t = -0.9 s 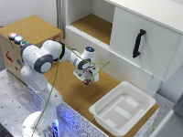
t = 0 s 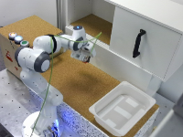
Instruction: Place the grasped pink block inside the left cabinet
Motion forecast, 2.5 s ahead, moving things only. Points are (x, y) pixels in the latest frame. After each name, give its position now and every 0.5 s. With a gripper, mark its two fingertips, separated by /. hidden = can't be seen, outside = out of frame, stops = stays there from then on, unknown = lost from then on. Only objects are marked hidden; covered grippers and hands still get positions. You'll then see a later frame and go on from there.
pink block: (86, 61) (88, 44) (91, 38) (94, 34) (96, 35) (96, 35)
gripper: (88, 58)/(84, 57) (90, 40)/(86, 39) (93, 32)/(90, 31) (97, 31)/(94, 30) (98, 31)/(95, 30) (97, 31)/(92, 29)

